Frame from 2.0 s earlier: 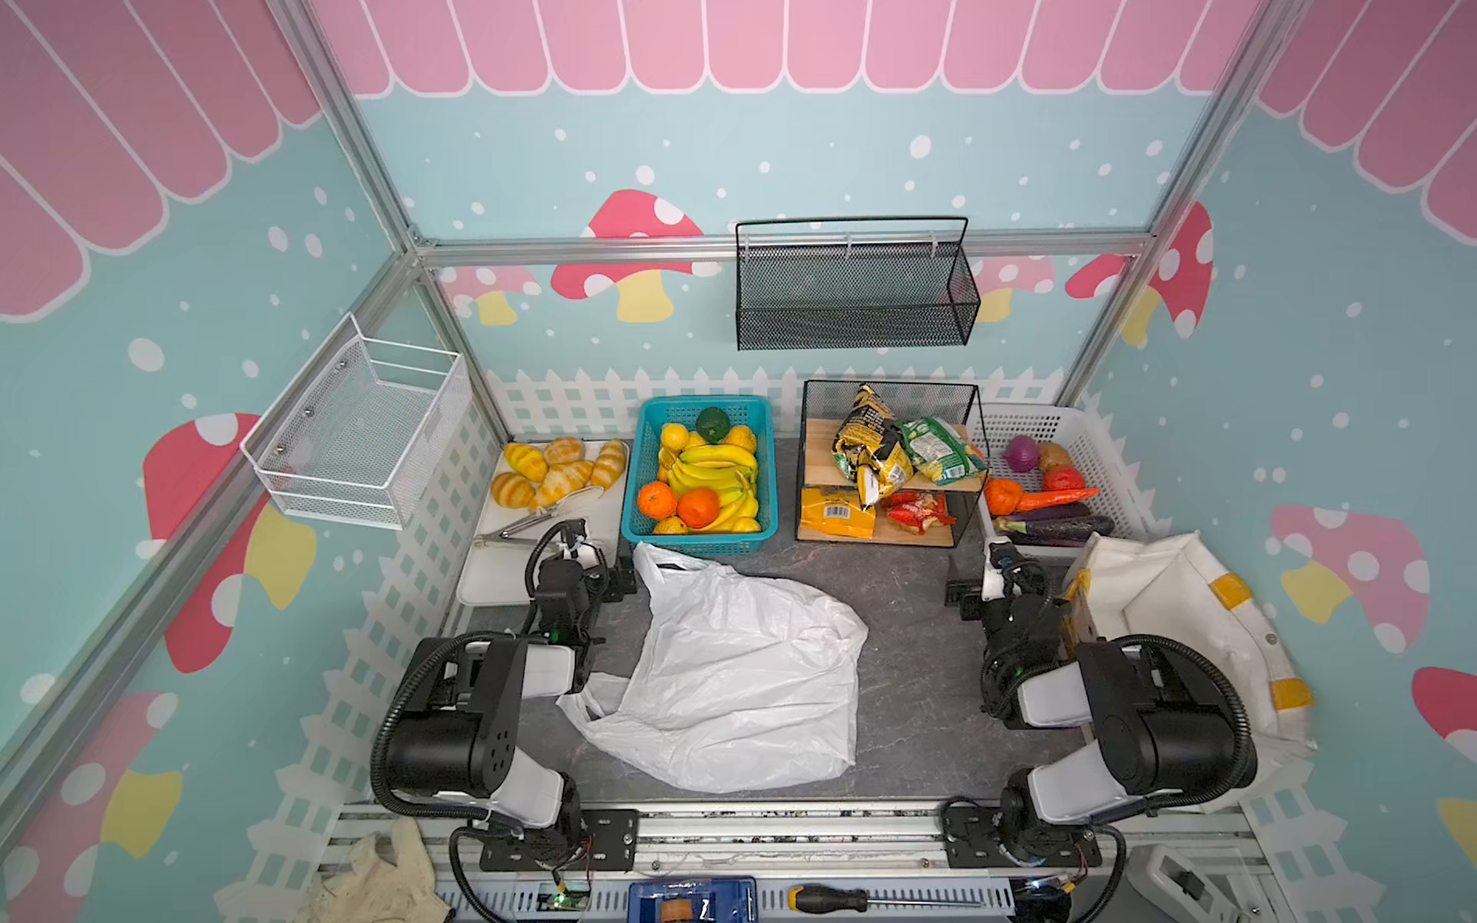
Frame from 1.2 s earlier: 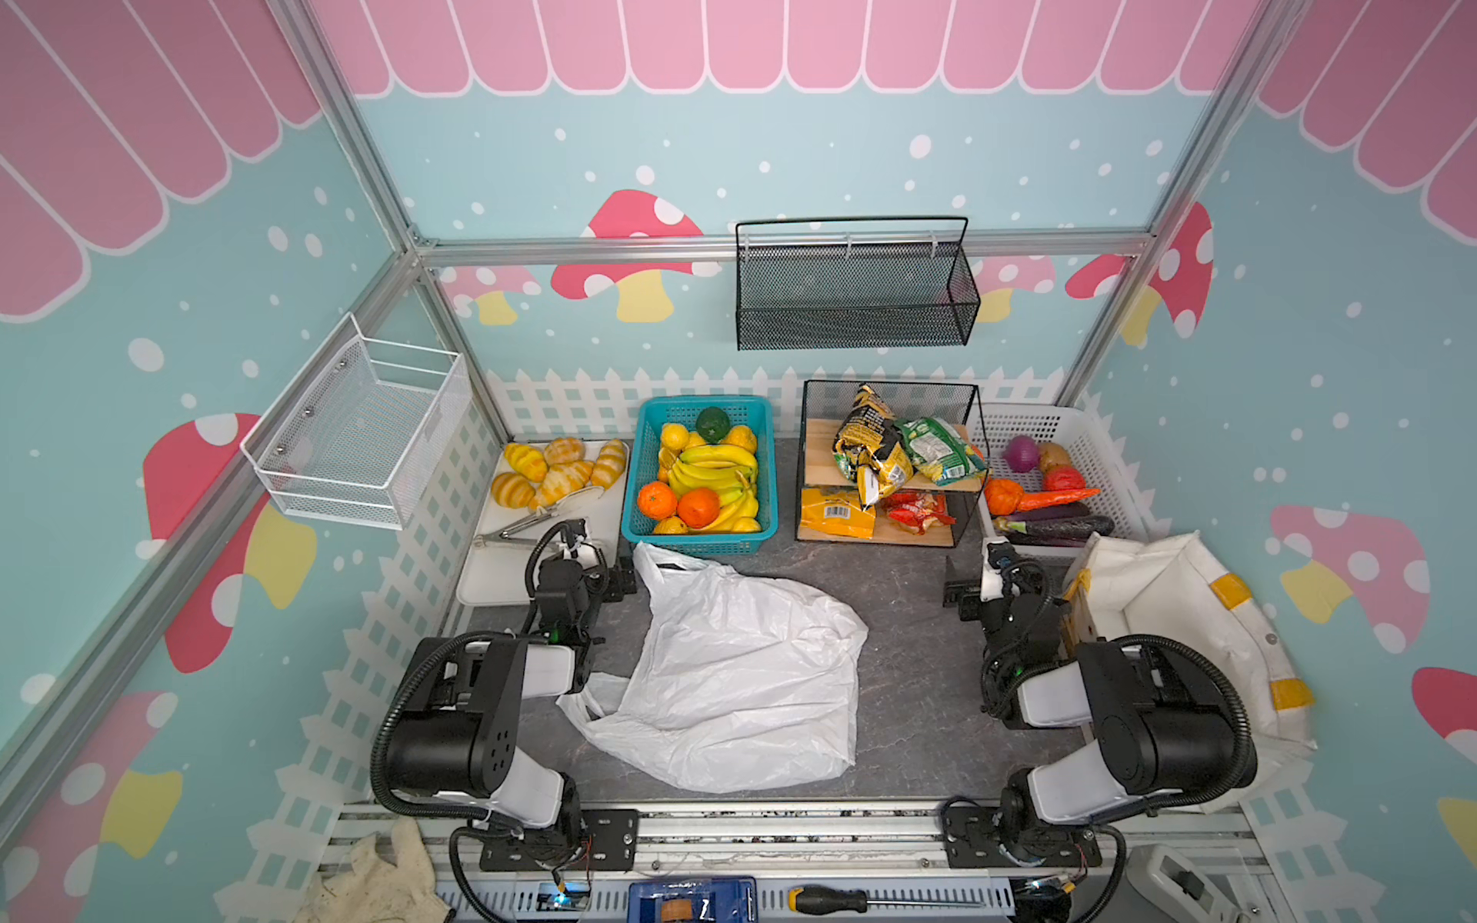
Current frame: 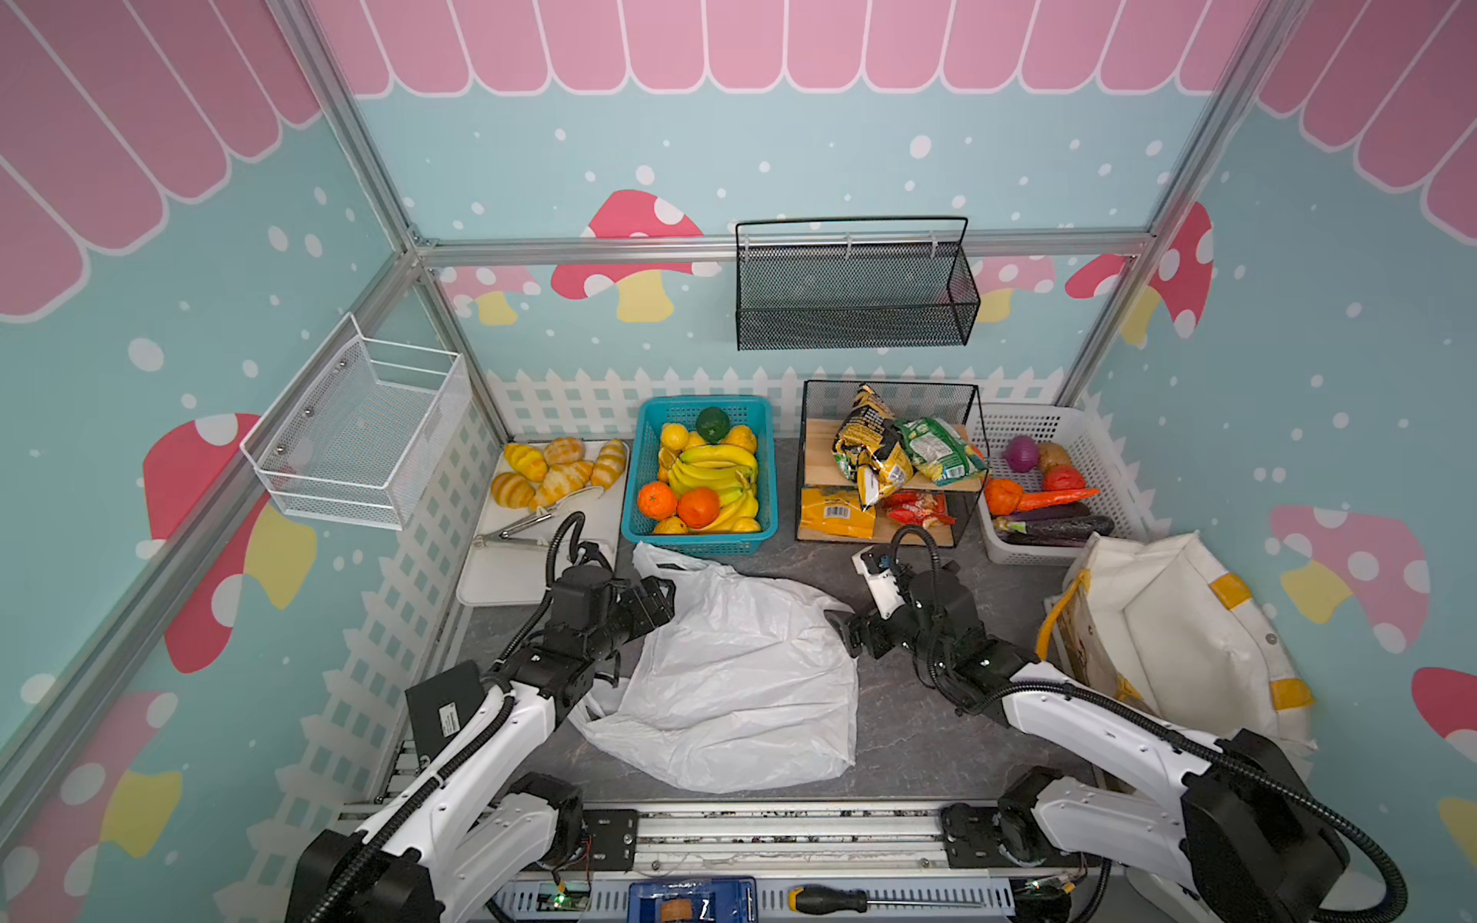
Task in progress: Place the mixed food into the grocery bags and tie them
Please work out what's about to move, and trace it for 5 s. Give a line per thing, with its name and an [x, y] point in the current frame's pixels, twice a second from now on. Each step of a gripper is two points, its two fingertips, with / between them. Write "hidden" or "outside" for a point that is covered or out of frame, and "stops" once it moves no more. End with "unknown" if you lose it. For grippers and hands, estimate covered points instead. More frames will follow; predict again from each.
canvas tote with yellow handles: [1182, 658] [1182, 658] [1177, 660] [1121, 652] [1061, 642] [1002, 632] [996, 632] [986, 631] stops
robot's left gripper: [630, 606]/[672, 585] [673, 595]/[720, 585] [715, 587]/[757, 584] [688, 604]/[727, 594] [680, 568]/[721, 555] [777, 550]/[822, 555] [762, 563]/[809, 571] [753, 556]/[801, 564] [797, 540]/[841, 549] [844, 488]/[889, 502] [869, 489]/[882, 494]
robot's right gripper: [827, 612]/[869, 582] [960, 525]/[1024, 525] [1049, 567]/[1068, 571] [1007, 560]/[1012, 560] [893, 547]/[916, 549] [978, 517]/[1037, 519] [1000, 540]/[1011, 539] [1009, 550]/[1014, 552] [1003, 537]/[1013, 542] [999, 534]/[1022, 543] [1001, 536]/[1027, 545]

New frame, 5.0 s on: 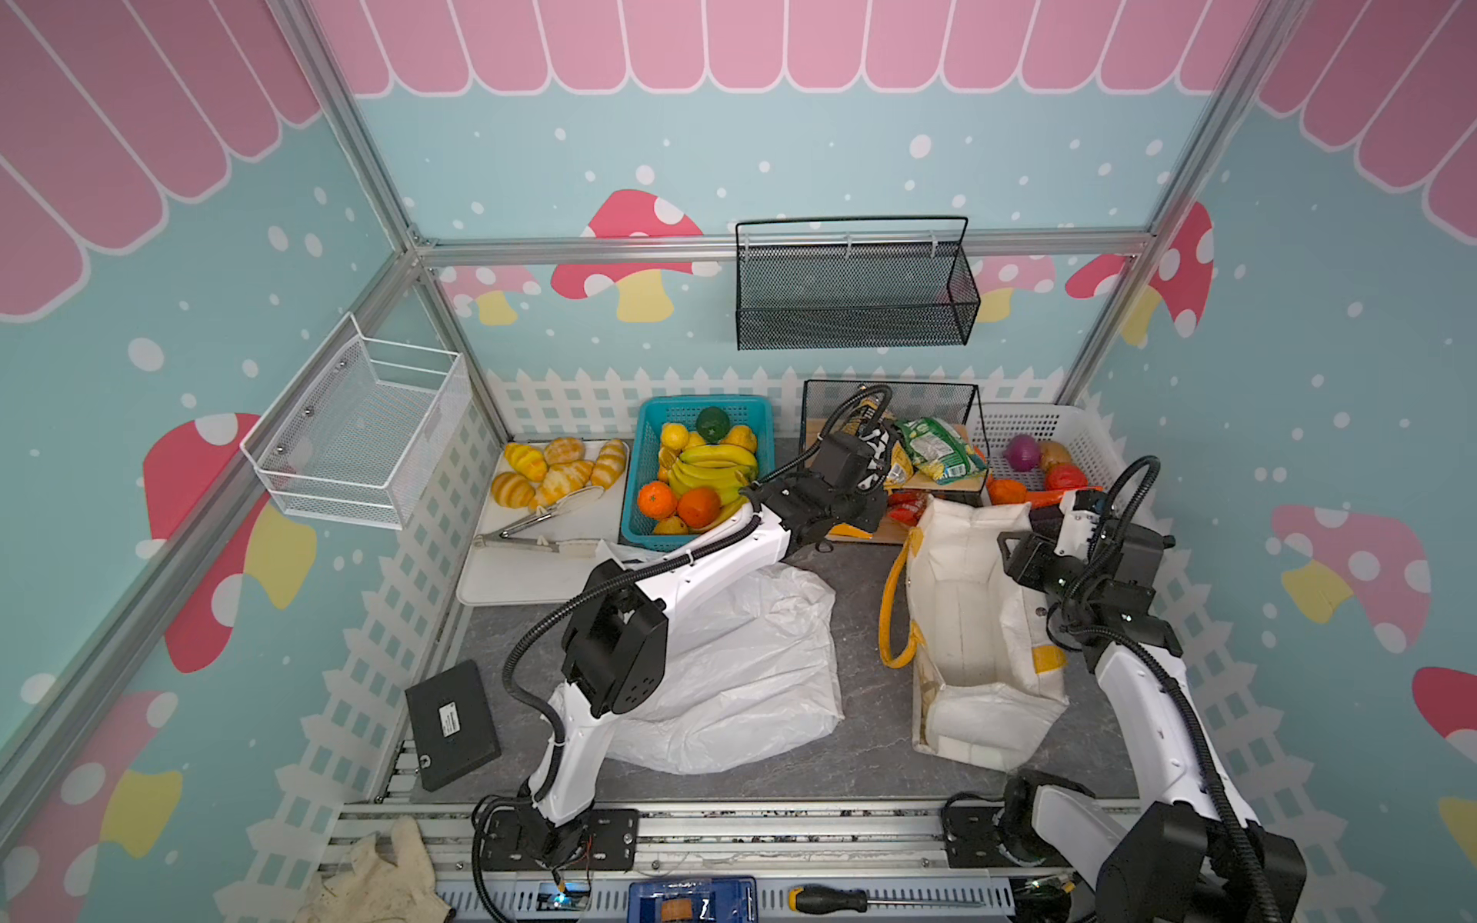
canvas tote with yellow handles: [983, 632] [983, 632] [983, 632] [983, 636] [983, 637] [983, 635] [976, 628] [967, 630] [923, 635] stops
yellow and black snack packet: [870, 445] [861, 455] [988, 540] [984, 564] [988, 581] [974, 602] [965, 625] [962, 625] [925, 630] stops
robot's left gripper: [869, 489]/[881, 493] [863, 468]/[863, 468] [954, 556]/[954, 556] [953, 600]/[953, 601] [964, 598]/[964, 602] [948, 560]/[958, 613] [860, 563]/[899, 593] [892, 590]/[895, 591] [846, 601]/[846, 601] stops
robot's right gripper: [1001, 536]/[1027, 545] [1005, 534]/[1032, 543] [1020, 539]/[1029, 542] [1027, 543]/[1035, 546] [1024, 543]/[1031, 545] [1023, 536]/[1030, 538] [1012, 529]/[1018, 532] [992, 526]/[1022, 532] [910, 466]/[955, 449] [882, 459]/[911, 440] [904, 429]/[905, 428]

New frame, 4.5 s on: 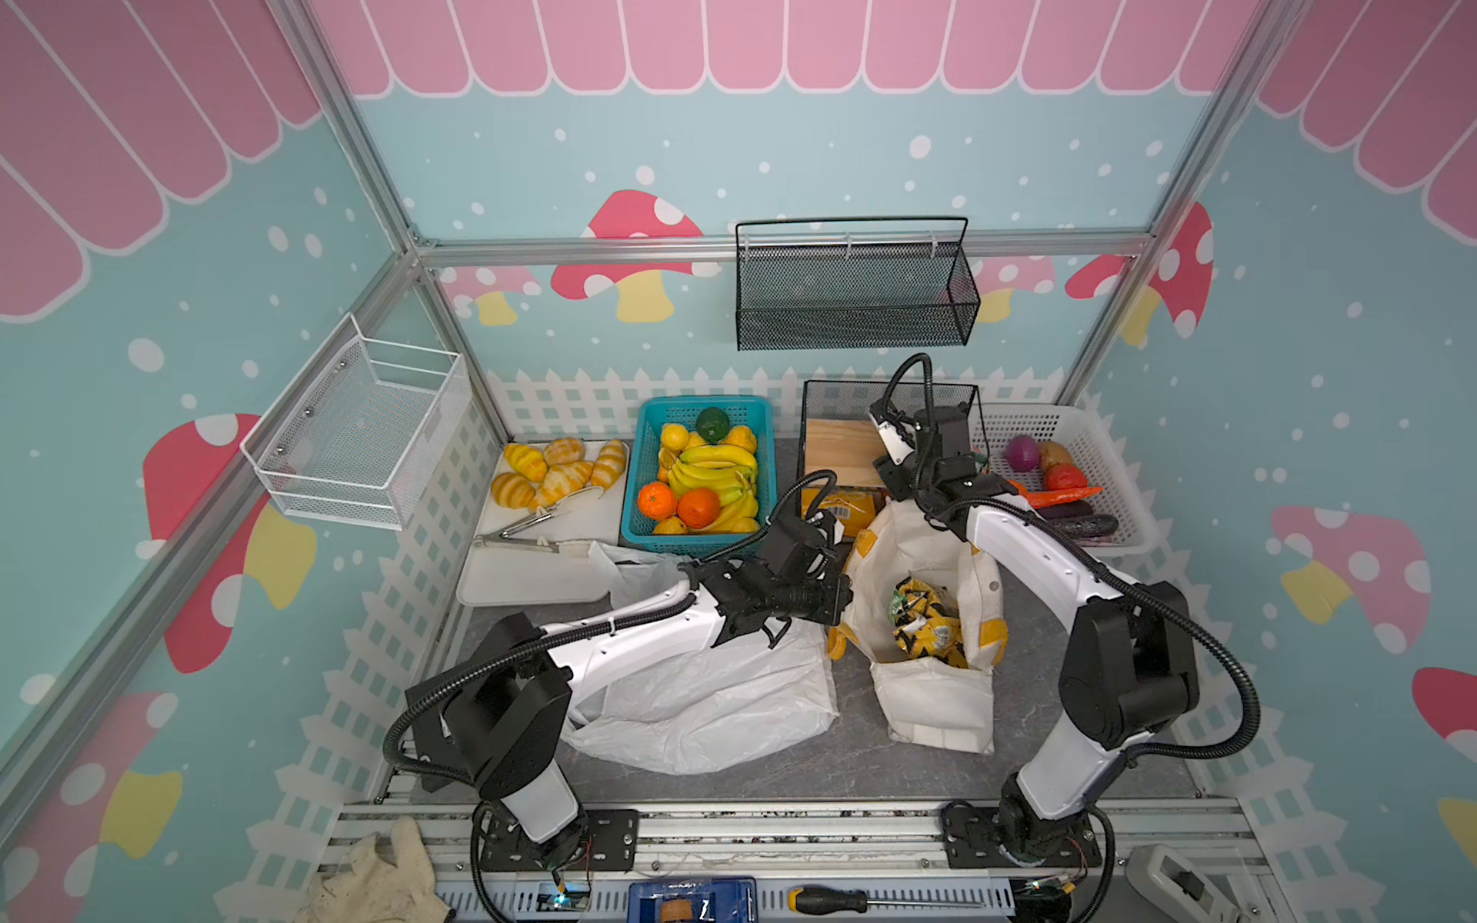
green snack packet: [930, 459] [925, 459] [921, 459] [919, 500] [917, 541] [914, 567] [907, 571] stops
robot's left gripper: [850, 595]/[850, 595] [850, 593]/[850, 593] [852, 590]/[853, 590] [854, 588]/[854, 588] [856, 585]/[856, 586] [865, 579]/[865, 579] [870, 597]/[870, 597] [861, 582]/[862, 582] [851, 576]/[862, 578] [771, 533]/[801, 534] [644, 561]/[678, 548]
robot's right gripper: [882, 459]/[911, 440] [904, 429]/[905, 428] [936, 442]/[938, 441] [925, 536]/[929, 535] [969, 524]/[1012, 521] [989, 553]/[991, 553] [987, 545]/[990, 545] [959, 538]/[961, 538] [958, 537]/[960, 536] [969, 533]/[972, 533] [960, 515]/[977, 514]

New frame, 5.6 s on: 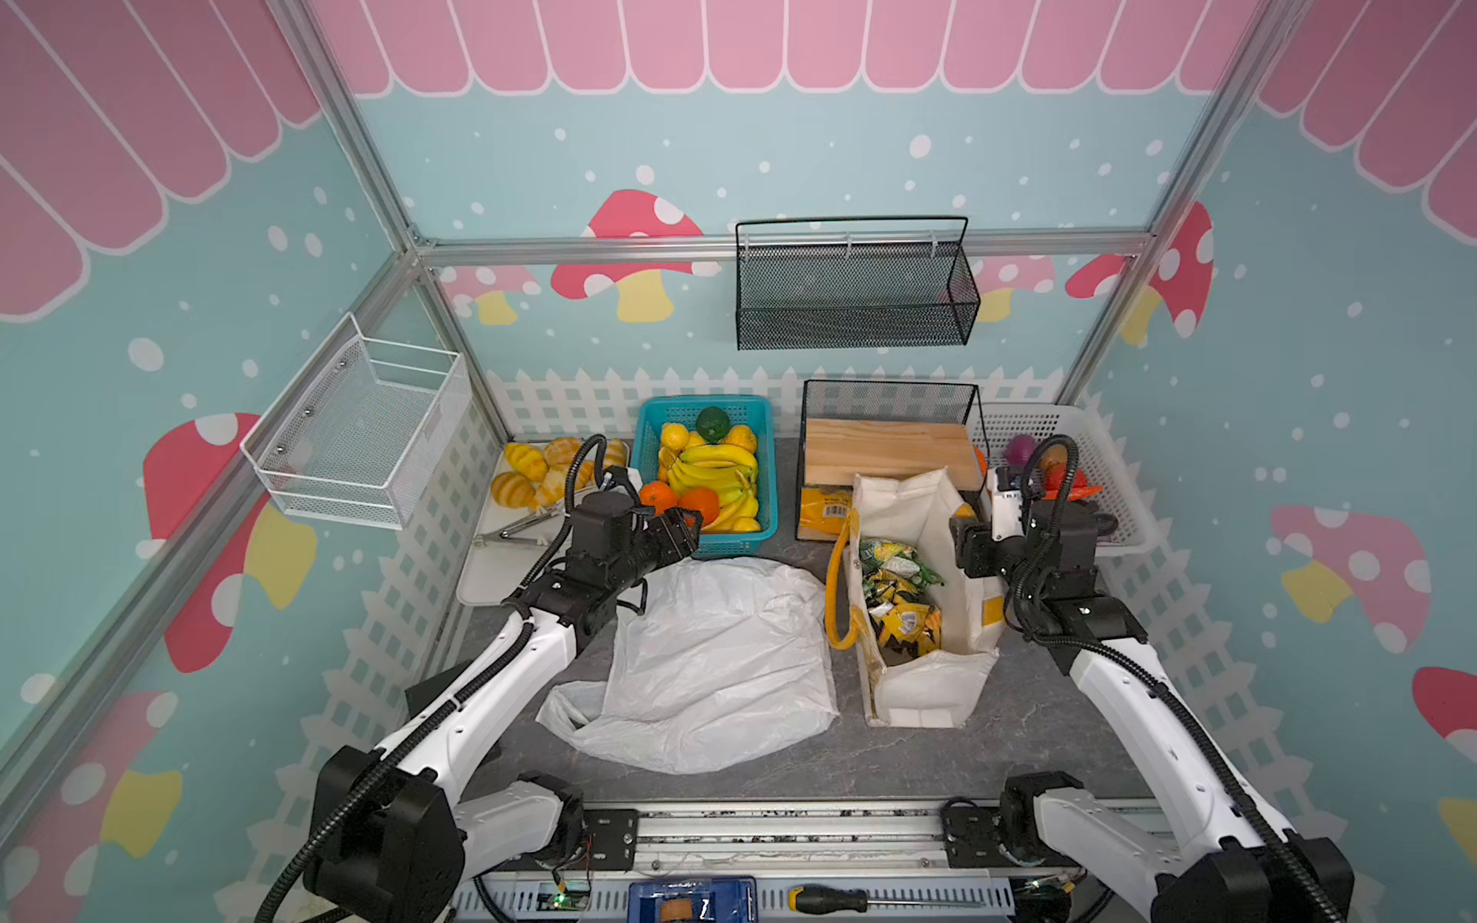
white plastic bag: [706, 662] [706, 662] [706, 662] [706, 662] [712, 654] [729, 629] [747, 605] [760, 593] [779, 590] [788, 596] [778, 570]
canvas tote with yellow handles: [923, 602] [953, 602] [1000, 611] [1008, 613] stops
yellow and black snack packet: [905, 618] [930, 618] [983, 630] [988, 630] [987, 630] [985, 630] [983, 630] [983, 630] hidden hidden [988, 635]
green snack packet: [898, 575] [928, 575] [970, 582] [972, 584] [975, 584] [976, 584] [978, 584] [979, 584] hidden hidden hidden
robot's left gripper: [667, 529]/[699, 516] [677, 547]/[706, 533] [670, 565]/[704, 551] [602, 600]/[638, 577] [620, 582]/[629, 576] [707, 538]/[708, 538] [760, 515]/[760, 515] [755, 510]/[782, 516] [647, 518]/[693, 529] [730, 551]/[766, 561] [743, 546]/[743, 546]
robot's right gripper: [953, 522]/[990, 518] [1032, 538]/[1034, 538] [1061, 517]/[1094, 521] [943, 472]/[987, 463] [918, 487]/[955, 475] [852, 507]/[883, 478] [769, 559]/[795, 511] [793, 529]/[794, 527] [839, 510]/[840, 509] [832, 516]/[832, 514] [833, 487]/[842, 476]

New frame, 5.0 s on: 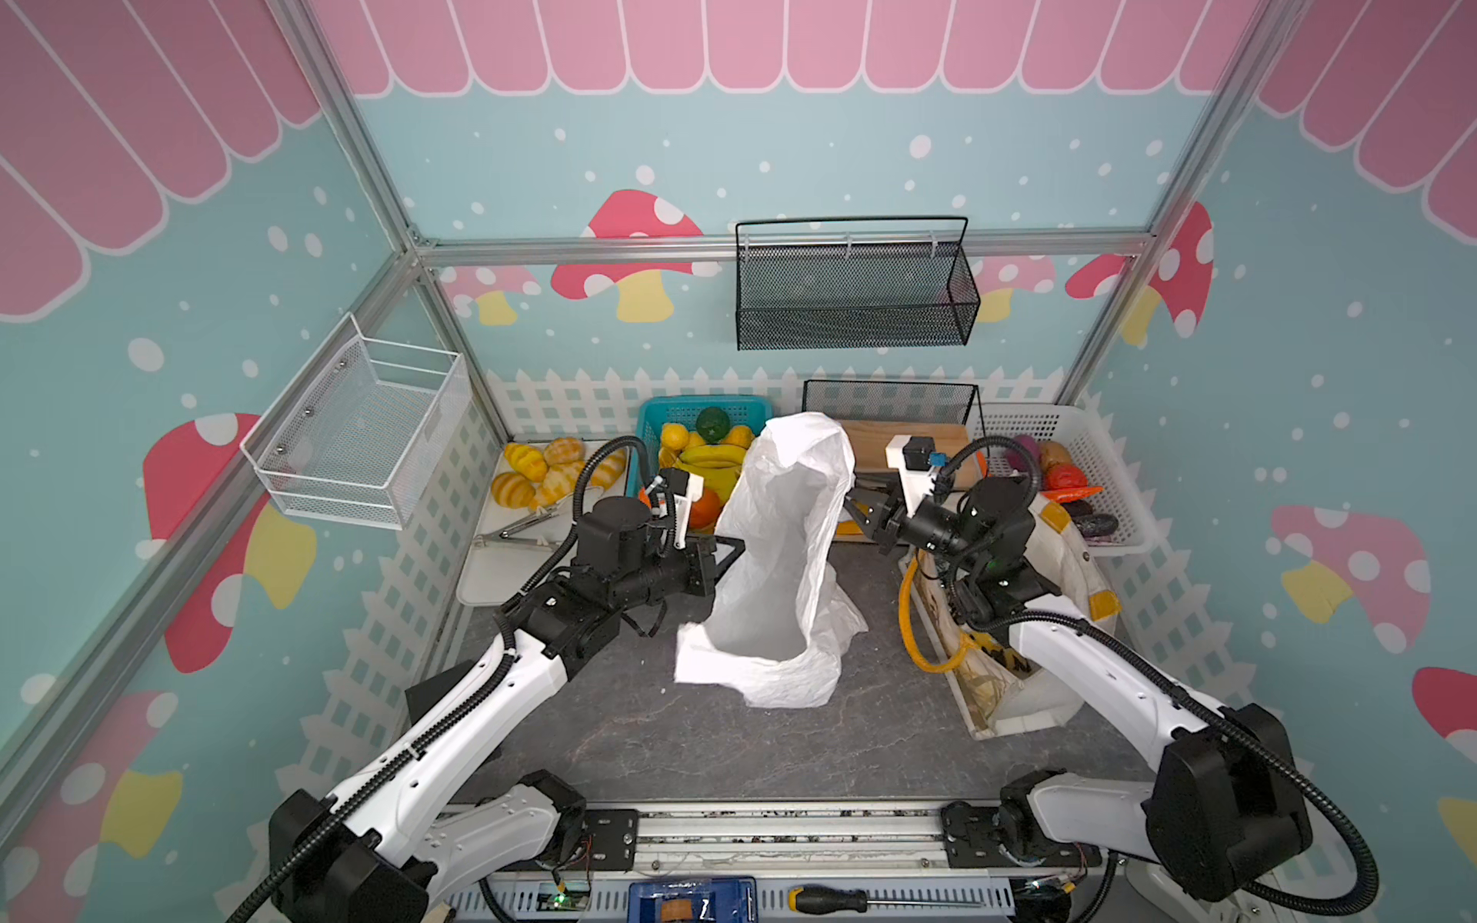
white plastic bag: [778, 570] [759, 567] [766, 564] [792, 564] [804, 572] [816, 579] [832, 579] [849, 569] [829, 568] stops
robot's left gripper: [743, 546]/[743, 546] [751, 530]/[751, 530] [774, 538]/[774, 538] [786, 546]/[786, 546] [813, 616]/[814, 616] [784, 607]/[784, 607] [768, 586]/[768, 586] [761, 573]/[774, 566] [644, 487]/[684, 473] [642, 511]/[682, 500] [640, 502]/[678, 489]
robot's right gripper: [833, 487]/[842, 476] [850, 507]/[884, 479] [757, 604]/[784, 558] [835, 553]/[836, 553] [937, 519]/[938, 518] [901, 541]/[902, 540] [917, 546]/[919, 546] [918, 532]/[920, 531] [881, 522]/[882, 521] stops

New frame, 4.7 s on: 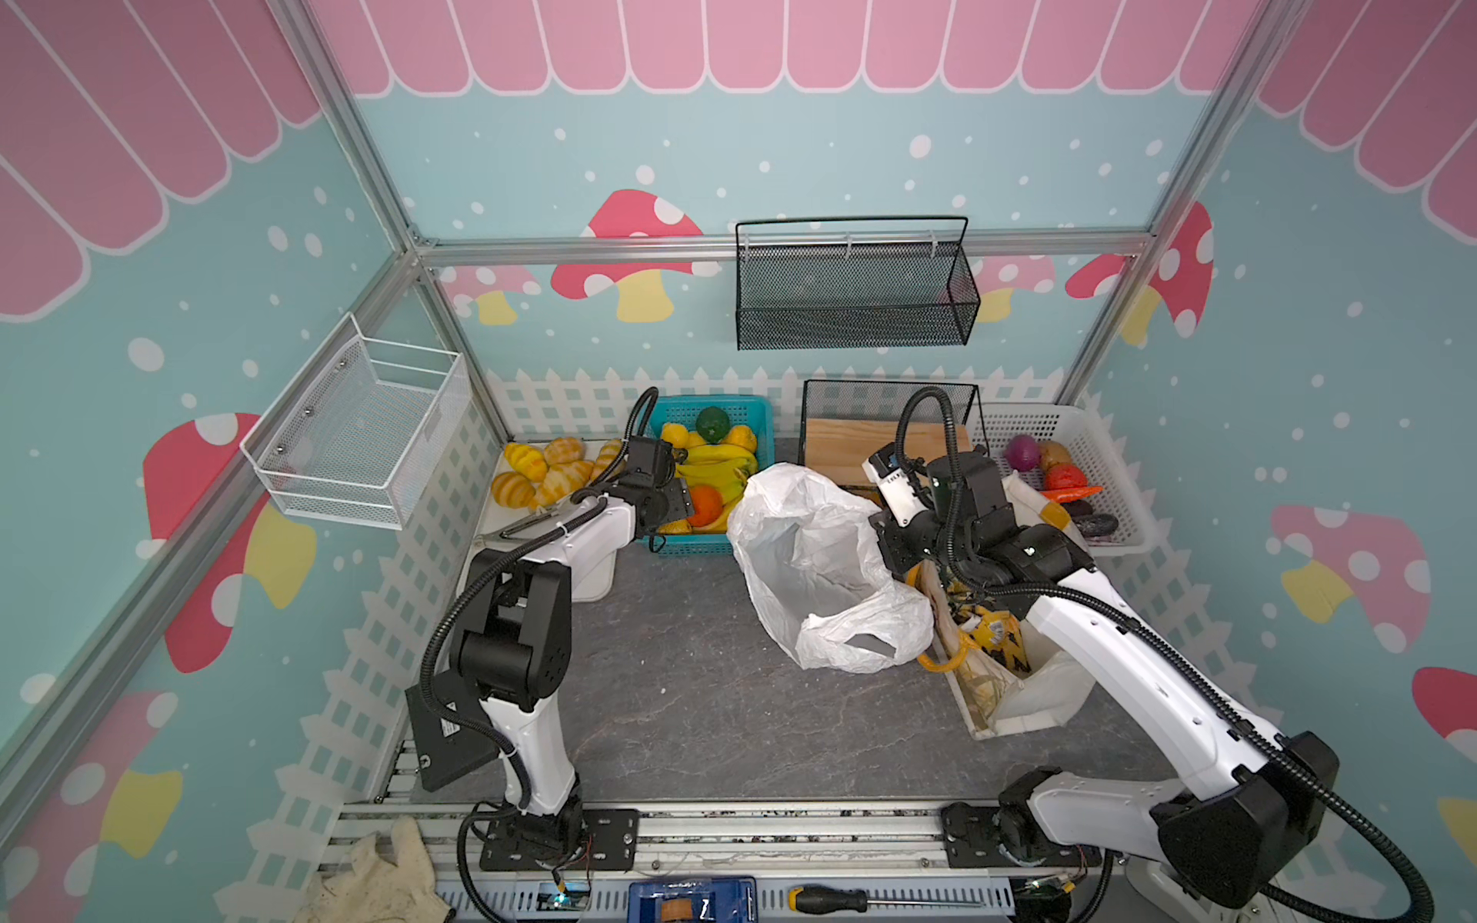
orange: hidden [660, 505] [698, 562] [764, 575] [799, 585] [812, 592] [822, 588] stops
orange: [702, 503] [699, 503] [696, 505] [695, 505] [695, 505] [695, 505] [695, 505] hidden hidden [732, 575] [783, 581]
robot's left gripper: [641, 509]/[681, 498] [644, 501]/[676, 491] [646, 505]/[675, 495] [777, 568]/[803, 587] [782, 572]/[817, 598] [765, 571]/[803, 608] [657, 511]/[700, 508] [672, 506]/[715, 504] [684, 509]/[712, 509] [706, 542]/[737, 545] [798, 571]/[826, 594]

